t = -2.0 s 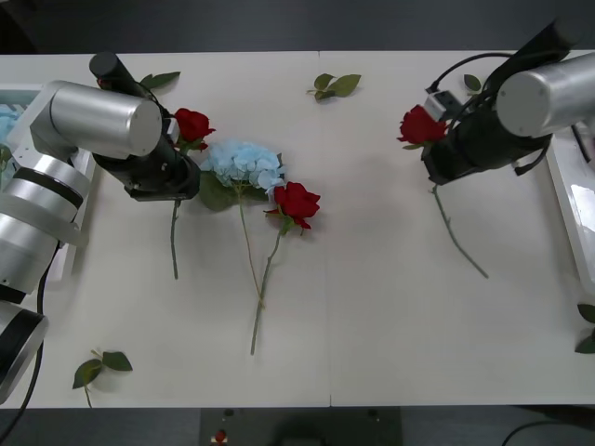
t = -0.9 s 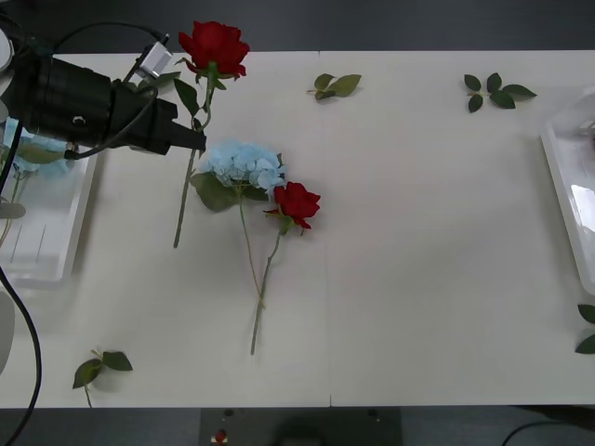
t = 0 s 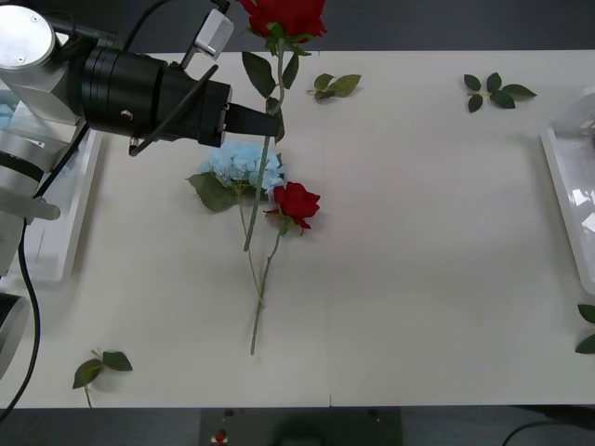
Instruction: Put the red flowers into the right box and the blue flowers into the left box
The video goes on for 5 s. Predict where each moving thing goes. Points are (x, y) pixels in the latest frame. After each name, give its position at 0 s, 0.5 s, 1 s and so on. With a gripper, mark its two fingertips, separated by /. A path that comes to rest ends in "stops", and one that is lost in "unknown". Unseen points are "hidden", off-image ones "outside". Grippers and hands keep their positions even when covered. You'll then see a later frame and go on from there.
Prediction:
red rose with leaves: (276, 89) (326, 81) (328, 77) (328, 77) (328, 77) (328, 77) (328, 77) (329, 77) (330, 78) (330, 79) (356, 84)
robot's left gripper: (276, 129)/(276, 129) (324, 119)/(324, 119) (328, 113)/(328, 113) (328, 113)/(328, 113) (328, 113)/(328, 113) (328, 113)/(328, 113) (328, 113)/(328, 113) (328, 113)/(328, 113) (328, 113)/(328, 113) (330, 115)/(326, 113) (335, 116)/(323, 112)
robot's right gripper: outside outside (549, 150)/outside (474, 149)/(511, 143) (403, 181)/(420, 179) (333, 211)/(349, 190) (300, 198)/(320, 181) (276, 194)/(299, 178) (275, 175)/(281, 172) (286, 179)/(286, 178) (286, 177)/(287, 177)

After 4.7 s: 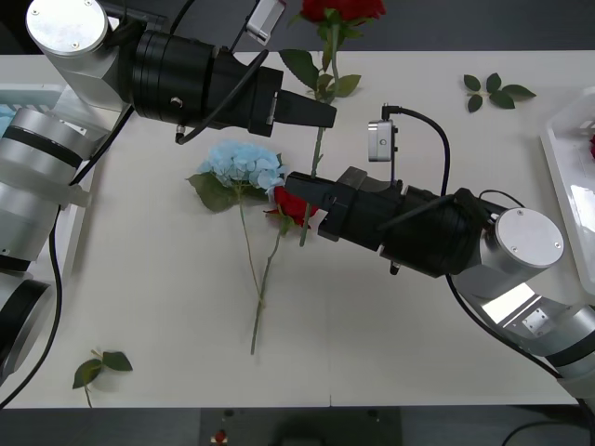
red rose with leaves: (329, 79) (374, 87) (419, 94) (500, 103) (562, 113) hidden hidden hidden hidden hidden hidden
blue hydrangea: (241, 200) (241, 200) (241, 200) (241, 200) (241, 200) (241, 200) (241, 200) (241, 200) (241, 200) (232, 174) (220, 141)
robot's left gripper: (332, 115)/(324, 113) (335, 116)/(323, 112) (332, 110)/(324, 110) (269, 134)/(240, 136) (246, 153)/(200, 159) (247, 195)/(196, 200) (262, 213)/(212, 217) (259, 223)/(210, 225) (254, 232)/(215, 231) (245, 238)/(243, 238) (237, 203)/(237, 203)
robot's right gripper: (286, 178)/(287, 178) (291, 174)/(291, 174) (386, 182)/(386, 182) (504, 187)/(505, 187) outside outside outside outside outside outside (527, 173)/(566, 170)

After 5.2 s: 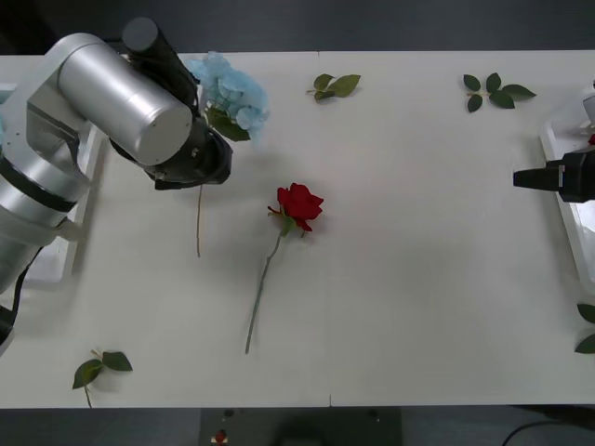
blue hydrangea: (216, 128) (86, 103) (13, 117) (10, 138) (19, 146) (26, 146) stops
robot's left gripper: (209, 174)/(208, 174) (87, 158)/(86, 158) outside outside outside (35, 217)/outside (110, 237)/(82, 231) (234, 254)/(200, 236) (295, 247)/(252, 228) (299, 243)/(253, 229) (301, 246)/(257, 228)
robot's right gripper: (518, 176)/(547, 167) (469, 164)/(478, 148) (391, 193)/(392, 176) (355, 208)/(355, 183) (358, 199)/(358, 175) (363, 200)/(363, 175) (365, 198)/(364, 174) (365, 198)/(364, 174) (366, 198)/(364, 172) stops

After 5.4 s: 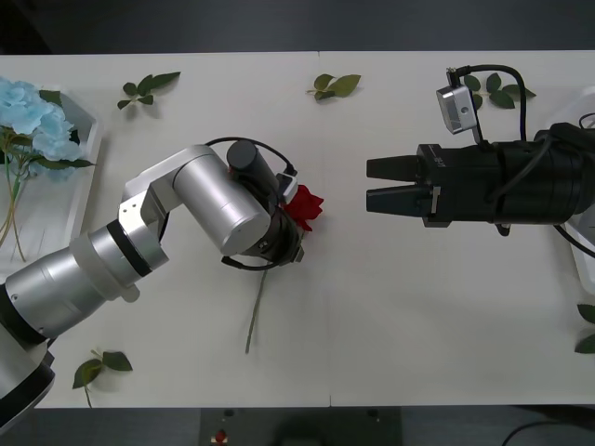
red rose: (284, 248) (284, 248) (279, 228) (276, 200) (292, 152) (316, 107) (319, 98) stops
robot's left gripper: (299, 254)/(256, 235) (286, 258)/(261, 246) (276, 250)/(275, 250) (260, 204)/(259, 204) (295, 166)/(295, 166) (324, 115)/(323, 115) stops
robot's right gripper: (366, 196)/(365, 169) (371, 195)/(371, 167) (374, 193)/(372, 166) (375, 193)/(374, 167) (396, 242)/(393, 216) (373, 268)/(368, 244) (348, 242)/(341, 222) (326, 235)/(321, 215) (305, 228)/(306, 209) (277, 220)/(281, 208) (280, 213)/(280, 212)

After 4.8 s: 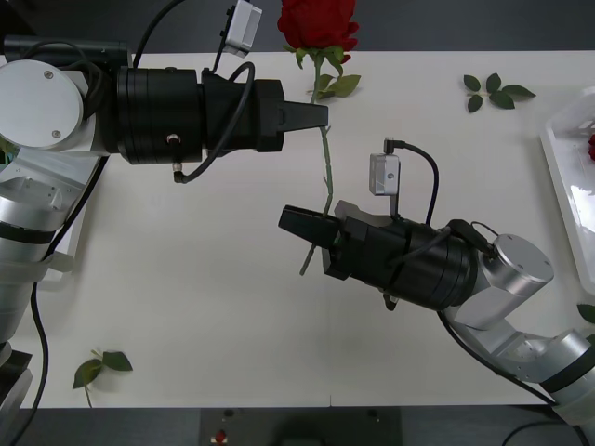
red rose: (318, 98) (317, 96) (316, 95) (370, 94) (492, 122) hidden hidden hidden hidden (586, 181) hidden
robot's left gripper: (325, 114)/(324, 114) (329, 113)/(320, 113) (340, 113)/(312, 114) (336, 108)/(308, 109) (273, 154)/(255, 119) (181, 183)/(182, 131) (155, 188)/(162, 137) (145, 196)/(154, 146) stops
robot's right gripper: (279, 214)/(280, 212) (280, 212)/(280, 212) (280, 211)/(280, 211) (358, 202)/(358, 202) (500, 203)/(500, 203) outside outside outside outside outside (523, 195)/(546, 181)

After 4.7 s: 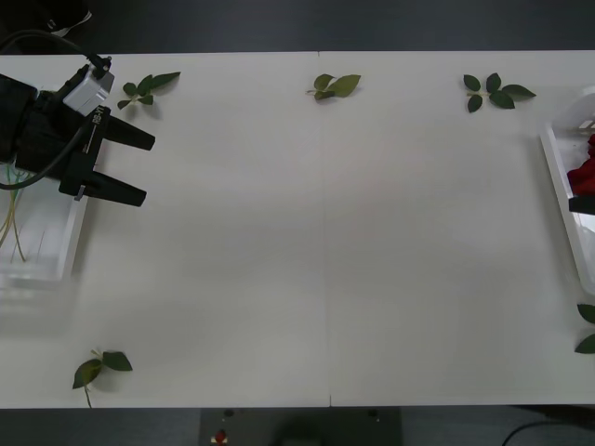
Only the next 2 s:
robot's right gripper: (579, 203)/outside (491, 197)/(506, 174) (383, 210)/(387, 174) (330, 181)/(330, 149) unknown

